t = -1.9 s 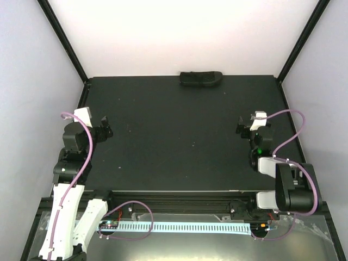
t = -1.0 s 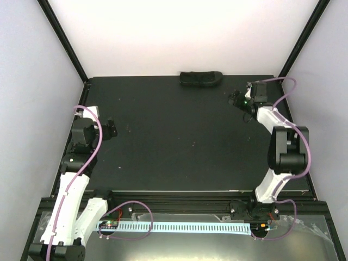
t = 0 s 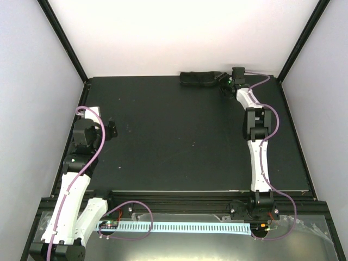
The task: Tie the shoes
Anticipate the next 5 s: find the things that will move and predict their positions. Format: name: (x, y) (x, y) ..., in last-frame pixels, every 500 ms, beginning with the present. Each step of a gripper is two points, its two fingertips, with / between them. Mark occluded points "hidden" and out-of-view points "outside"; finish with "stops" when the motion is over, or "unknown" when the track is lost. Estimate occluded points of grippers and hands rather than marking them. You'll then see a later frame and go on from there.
black lace-up shoe: (201, 79) (200, 79) (200, 81) (219, 63) (226, 86) (206, 113) (185, 132) (189, 132) (192, 133) stops
left gripper: (110, 117)/(112, 118) (110, 118)/(112, 118) (110, 118)/(112, 118) (110, 118)/(112, 118) (109, 117)/(111, 118) (114, 117)/(116, 118) (120, 118)/(122, 119) (121, 119)/(123, 120) (122, 120)/(124, 121) (128, 123)/(130, 125) (159, 159)/(157, 166)
right gripper: (216, 80)/(222, 73) (215, 80)/(219, 75) (215, 81)/(218, 77) (235, 64)/(239, 60) (239, 84)/(243, 79) (221, 108)/(224, 104) (202, 124)/(204, 120) (204, 122)/(206, 117) (205, 120)/(207, 114) (217, 111)/(220, 103) (207, 141)/(209, 133)

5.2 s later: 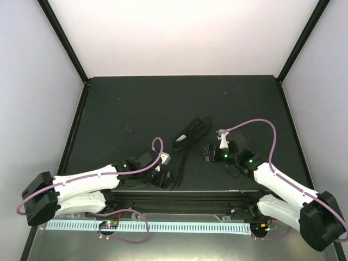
left gripper: (173, 177)/(170, 185) (182, 179)/(177, 188) (180, 182)/(178, 184) (192, 175)/(190, 177) (195, 163)/(194, 165) (164, 132)/(165, 134) (152, 118)/(153, 120) stops
right gripper: (202, 154)/(204, 147) (198, 161)/(200, 154) (198, 162)/(200, 154) (201, 161)/(202, 154) (202, 161)/(203, 154) (196, 152)/(197, 144) (188, 143)/(190, 136) (184, 141)/(187, 134) (182, 140)/(185, 133) (182, 139)/(185, 132) (188, 141)/(190, 135)

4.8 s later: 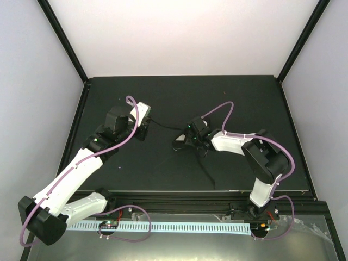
black lace-up shoe: (191, 133) (194, 141) (190, 157) (189, 161) stops
left gripper: (150, 118)/(151, 120) (150, 119)/(151, 120) (151, 120)/(152, 121) (156, 124)/(157, 126) (161, 127)/(161, 128) (161, 126)/(161, 128) (159, 125)/(159, 126) (157, 124)/(157, 126) stops
right gripper: (184, 138)/(186, 132) (195, 148)/(197, 142) (200, 163)/(201, 157) (196, 164)/(196, 158) (205, 172)/(206, 165) (198, 170)/(198, 164) (199, 167)/(198, 161) (205, 168)/(205, 163) (208, 184)/(208, 178) (208, 187)/(206, 181) (206, 177)/(205, 175)

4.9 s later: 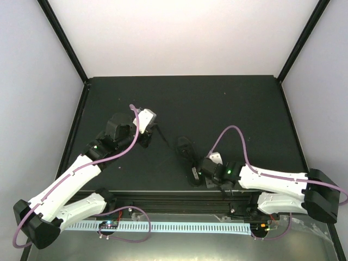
left gripper: (156, 124)/(157, 126) (148, 120)/(149, 122) (142, 117)/(143, 119) (142, 117)/(143, 118) (144, 118)/(145, 120) (154, 120)/(155, 121) (176, 122)/(176, 123) (181, 137)/(178, 140) (184, 147)/(179, 149) (185, 150)/(181, 152) (185, 149)/(181, 153)
right gripper: (206, 182)/(205, 179) (206, 149)/(207, 147) (204, 141)/(204, 139) (205, 162)/(205, 158) (198, 171)/(198, 166) (201, 166)/(200, 162) (212, 151)/(213, 146) (196, 146)/(201, 139) (188, 146)/(191, 140) (184, 148)/(186, 144) (188, 145)/(188, 142)

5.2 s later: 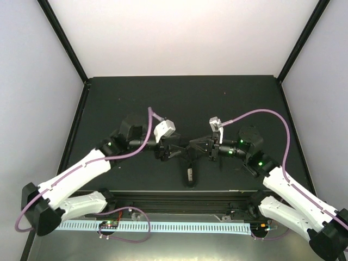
left gripper: (185, 148)/(182, 153) (185, 151)/(182, 153) (183, 148)/(182, 151) (182, 148)/(182, 150) (183, 149)/(182, 152) (186, 149)/(185, 151) (190, 149)/(189, 152) (198, 151)/(195, 154) (199, 153)/(197, 155) stops
right gripper: (189, 144)/(190, 141) (193, 140)/(194, 138) (194, 140)/(195, 136) (202, 147)/(204, 141) (215, 157)/(216, 152) (216, 151)/(217, 149) (218, 134)/(220, 132) (210, 131)/(211, 129) (209, 130)/(210, 128) (207, 131)/(208, 128) (202, 132)/(203, 128)

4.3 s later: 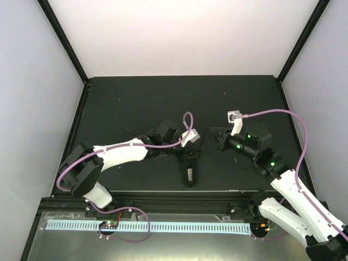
left gripper: (200, 154)/(198, 157) (199, 153)/(198, 156) (198, 153)/(197, 155) (197, 152)/(196, 154) (196, 151)/(194, 153) stops
right gripper: (208, 130)/(209, 128) (203, 132)/(205, 128) (199, 133)/(200, 129) (198, 139)/(199, 134) (203, 158)/(205, 155) (203, 163)/(203, 157) (198, 160)/(199, 156) (196, 158)/(197, 156) (203, 153)/(204, 151) (206, 164)/(207, 162) (192, 169)/(192, 167)

